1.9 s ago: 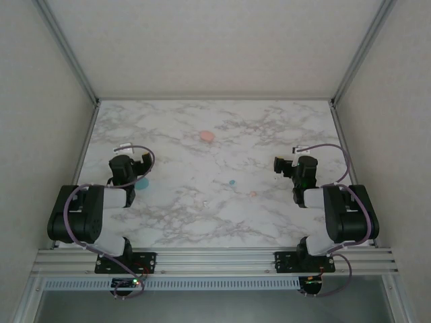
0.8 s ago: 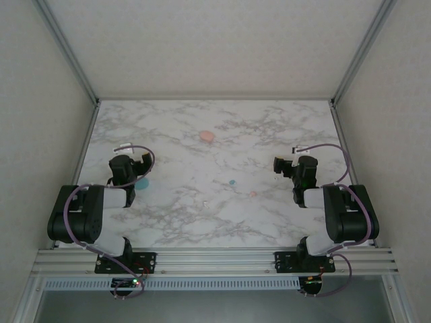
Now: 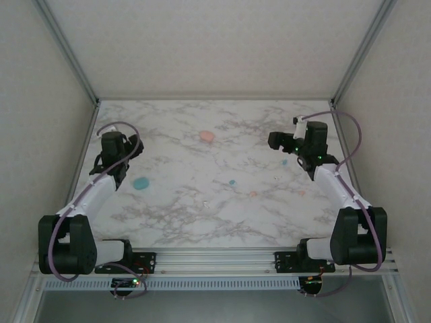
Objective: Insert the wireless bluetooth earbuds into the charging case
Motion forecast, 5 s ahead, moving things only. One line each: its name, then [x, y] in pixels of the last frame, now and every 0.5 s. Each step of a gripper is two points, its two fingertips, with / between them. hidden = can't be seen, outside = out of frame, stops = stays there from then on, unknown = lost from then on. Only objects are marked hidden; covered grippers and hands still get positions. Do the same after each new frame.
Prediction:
blue charging case: [141, 183] [141, 183] [141, 183] [142, 183] [162, 179] [194, 172] [204, 171] stops
robot's left gripper: [114, 149]/[132, 139] [121, 176]/[137, 164] [129, 181]/[147, 173] [134, 185]/[149, 180] [147, 177]/[161, 174] [189, 169]/[201, 169] [199, 171]/[213, 173] [187, 161]/[208, 161] [139, 154]/[161, 143] [131, 157]/[153, 145] [130, 157]/[152, 146]
robot's right gripper: [271, 135]/[291, 137] [253, 131]/[270, 132] [247, 137]/[265, 137] [248, 138]/[265, 139] [250, 137]/[268, 138] [260, 141]/[281, 143] [266, 137]/[287, 142] [244, 151]/[256, 146] [214, 176]/[217, 162] [210, 180]/[211, 168] [208, 179]/[209, 171]

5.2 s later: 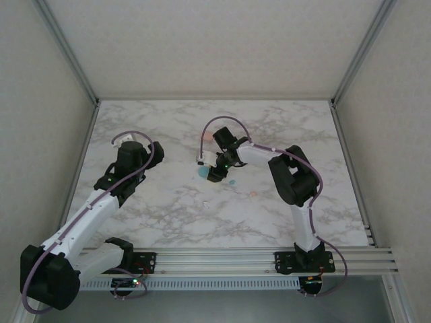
blue charging case: [205, 172] [220, 135] [221, 135] [221, 134] [221, 135] [220, 135] [220, 135] [220, 135] [219, 128] [219, 117] [218, 113]
robot's left gripper: [130, 157]/[153, 146] [167, 132]/[184, 138] [205, 129]/[210, 145] [213, 136]/[216, 151] [218, 131]/[221, 144] [217, 133]/[220, 144] [219, 135]/[221, 145] [218, 136]/[220, 144] [218, 127]/[222, 134] [217, 114]/[221, 122] [216, 110]/[221, 117]
robot's right gripper: [208, 178]/[209, 171] [222, 145]/[223, 138] [223, 143]/[223, 136] [224, 143]/[223, 135] [223, 144]/[222, 136] [223, 145]/[222, 136] [222, 146]/[221, 137] [222, 147]/[221, 137] [229, 134]/[232, 122] [226, 104]/[229, 113] [220, 107]/[221, 116]

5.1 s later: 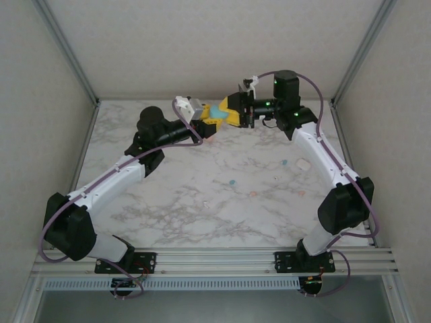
blue charging case: [218, 112] [217, 111] [217, 111] [217, 110] [217, 111] [220, 113] [223, 118] [226, 120] [227, 119] stops
robot's left gripper: [216, 110]/[221, 117] [215, 109]/[221, 117] [215, 108]/[222, 118] [215, 107]/[223, 118] [216, 107]/[222, 115] [218, 112]/[223, 120] [222, 116]/[226, 123] [225, 119]/[229, 127] [227, 122]/[231, 130] [225, 120]/[229, 127] [222, 119]/[226, 126]
robot's right gripper: [219, 109]/[221, 117] [220, 111]/[220, 114] [219, 110]/[220, 114] [219, 109]/[220, 113] [220, 109]/[220, 113] [223, 105]/[226, 115] [235, 123]/[243, 114] [231, 128]/[239, 117] [232, 114]/[241, 105] [231, 109]/[247, 98] [280, 100]/[298, 106]

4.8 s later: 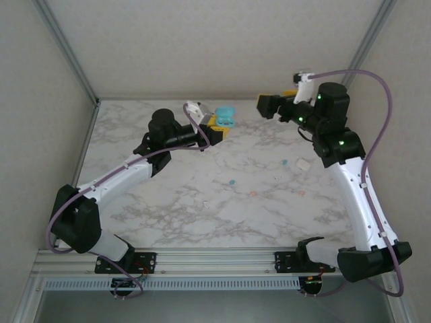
blue earbud: [284, 162] [284, 162] [284, 162] [284, 162] [284, 162] [280, 161] [277, 158] stops
robot's right gripper: [259, 96]/[282, 93] [282, 125]/[290, 130] [285, 153]/[291, 156] [284, 158]/[289, 160] [283, 159]/[288, 162] [276, 159]/[282, 162] [272, 156]/[278, 159] [272, 153]/[278, 155] stops

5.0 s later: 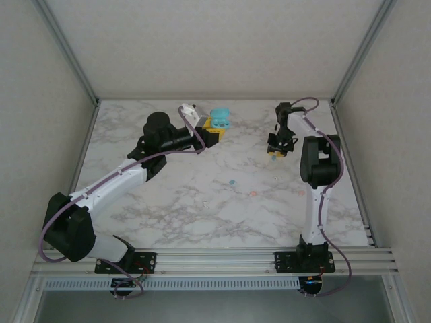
blue earbud: [273, 157] [274, 157] [274, 157] [275, 158] [275, 158] [275, 158] [275, 158] [275, 158] [275, 158] [271, 152] [262, 140]
robot's right gripper: [271, 155]/[276, 156] [272, 157]/[277, 158] [271, 156]/[276, 157] [272, 156]/[276, 157] [271, 156]/[276, 157] [271, 157]/[277, 158] [271, 158]/[277, 159] [272, 156]/[277, 157] [272, 157]/[277, 158] [272, 157]/[276, 158] [253, 126]/[255, 128]

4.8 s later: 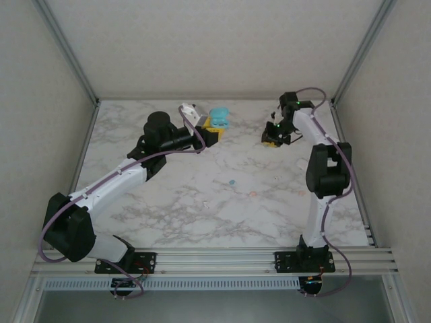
blue earbud: [267, 146] [255, 130] [244, 118] [236, 119] [230, 120] [230, 121] [230, 122] [229, 122] [229, 121] [227, 121] [220, 121]
robot's right gripper: [263, 144]/[266, 145] [246, 115]/[247, 117] [243, 114]/[244, 116] [234, 114]/[235, 115] [229, 115]/[230, 115] [228, 114]/[230, 115] [228, 117]/[229, 117] [227, 117]/[230, 118] [227, 116]/[231, 117] [229, 113]/[236, 115] [259, 120]/[266, 123]

